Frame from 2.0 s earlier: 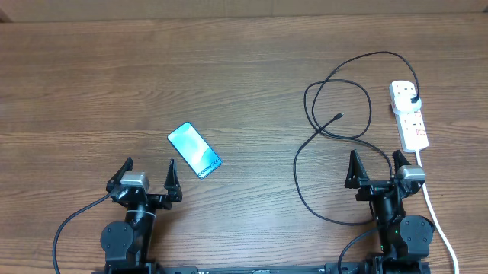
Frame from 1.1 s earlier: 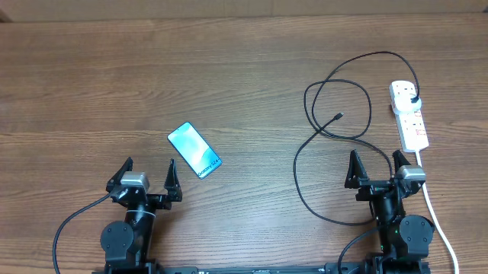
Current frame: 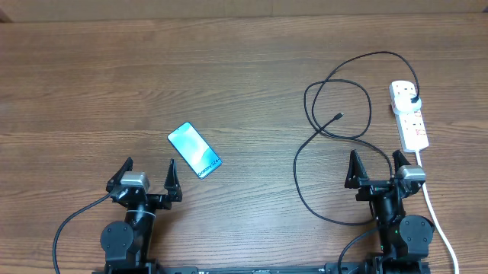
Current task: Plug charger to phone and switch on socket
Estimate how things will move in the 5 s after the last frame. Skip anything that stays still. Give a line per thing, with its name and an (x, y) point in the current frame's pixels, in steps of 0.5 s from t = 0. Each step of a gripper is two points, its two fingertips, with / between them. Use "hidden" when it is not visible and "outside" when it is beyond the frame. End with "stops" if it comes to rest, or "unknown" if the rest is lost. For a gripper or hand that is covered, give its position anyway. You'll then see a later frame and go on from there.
robot's left gripper: (132, 160)/(173, 161) (132, 160)/(173, 161) (132, 160)/(172, 161) (139, 169)/(176, 169) (126, 166)/(167, 161) (144, 140)/(187, 133) (189, 139)/(226, 133) (177, 148)/(214, 134) (169, 148)/(204, 129) (176, 151)/(209, 133) (183, 157)/(214, 139)

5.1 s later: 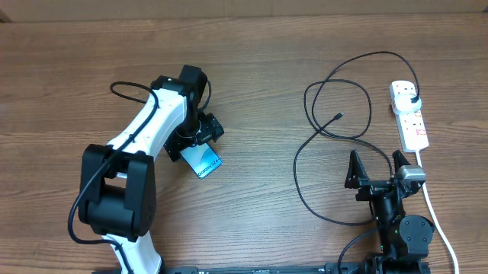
blue-screen smartphone: (194, 150) (194, 150) (194, 150) (194, 150) (194, 150) (194, 150) (194, 150) (194, 150) (194, 150) (200, 158) (204, 169)
robot's left gripper: (183, 157)/(214, 139) (181, 158)/(211, 140) (181, 159)/(210, 141) (182, 156)/(210, 137) (181, 154)/(209, 135) (181, 154)/(209, 135) (181, 155)/(208, 135) (183, 154)/(204, 137) (184, 154)/(204, 138) (188, 160)/(209, 145) (194, 171)/(216, 158)

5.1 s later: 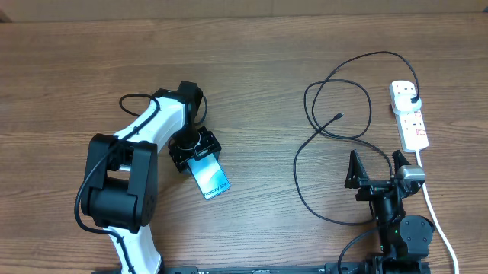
blue-screen smartphone: (205, 170) (199, 152) (197, 154) (195, 157) (195, 158) (193, 162) (204, 161) (217, 158) (233, 155) stops
robot's left gripper: (193, 171)/(216, 158) (185, 152)/(210, 139) (180, 160)/(211, 144) (183, 161)/(207, 149) (183, 161)/(206, 149) (181, 165)/(204, 154) (189, 160)/(214, 149) (209, 161)/(233, 149) (225, 160)/(246, 144) stops
robot's right gripper: (355, 152)/(395, 152) (355, 152)/(395, 152) (355, 152)/(395, 152) (355, 152)/(395, 152) (355, 152)/(395, 152) (355, 152)/(395, 152) (355, 152)/(395, 152) (350, 152)/(385, 152) (326, 170)/(331, 168) (324, 178)/(329, 181) (317, 157)/(332, 168)

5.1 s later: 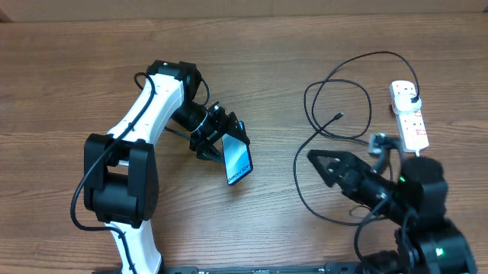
blue-screen smartphone: (236, 154) (237, 153) (237, 153) (237, 153) (237, 153) (236, 152) (236, 152) (237, 153) (249, 141) (258, 135) (256, 137)
robot's left gripper: (228, 159)/(248, 142) (228, 158)/(248, 142) (228, 158)/(248, 142) (228, 158)/(249, 142) (228, 158)/(249, 142) (228, 157)/(248, 141) (228, 157)/(248, 141) (227, 159)/(252, 139) (226, 153)/(252, 131) (194, 141)/(207, 113) (168, 157)/(198, 159)
robot's right gripper: (308, 154)/(327, 165) (272, 177)/(303, 187) (231, 172)/(265, 182) (225, 166)/(247, 173) (234, 153)/(249, 160) (236, 157)/(242, 160) (237, 158)/(239, 159) (237, 159)/(238, 160) (248, 147)/(250, 148) (264, 136)/(264, 136) (255, 146)/(255, 146)

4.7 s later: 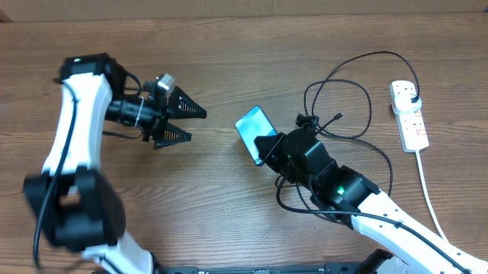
blue-screen smartphone: (258, 135) (254, 138) (249, 142) (237, 148) (221, 161) (212, 166) (212, 164) (214, 170) (216, 174) stops
robot's left gripper: (190, 136)/(205, 114) (161, 175)/(197, 186) (193, 166)/(199, 144) (211, 170)/(206, 139) (215, 168)/(212, 144) (213, 161)/(211, 153) (212, 158)/(211, 157) (211, 167)/(211, 166) stops
robot's right gripper: (259, 142)/(259, 142) (255, 147)/(255, 147) (251, 147)/(251, 147) (242, 153)/(242, 153) (220, 169)/(220, 169) (215, 169)/(215, 170) (216, 167)/(219, 176) (253, 141)/(280, 161) (319, 101)/(348, 123) (324, 117)/(339, 128) (326, 120)/(332, 125)

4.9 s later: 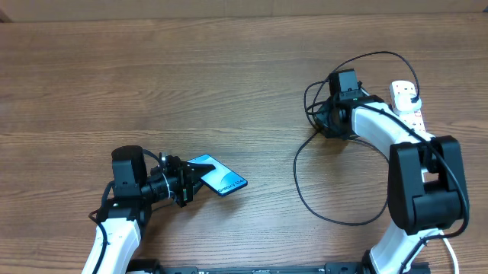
blue-screen smartphone: (217, 175) (217, 175) (217, 175) (214, 157) (216, 116) (228, 116) (239, 115) (242, 116) stops
black charger cable: (349, 129) (349, 129) (349, 130) (352, 128) (345, 148) (342, 150) stops
robot's left gripper: (213, 169)/(213, 167) (213, 170)/(213, 167) (213, 169)/(213, 168) (212, 147)/(212, 146) (216, 106)/(216, 106) (238, 109)/(238, 109) (243, 106)/(243, 105) (244, 106)/(244, 106) (244, 107)/(244, 107) stops
robot's right gripper: (326, 119)/(333, 124) (322, 125)/(326, 128) (323, 125)/(323, 125) (331, 111)/(331, 111) (292, 172)/(292, 172) (266, 183)/(266, 183) (262, 179)/(262, 179) (263, 175)/(263, 175) (263, 174)/(263, 174) (263, 175)/(263, 175) (266, 173)/(266, 173)

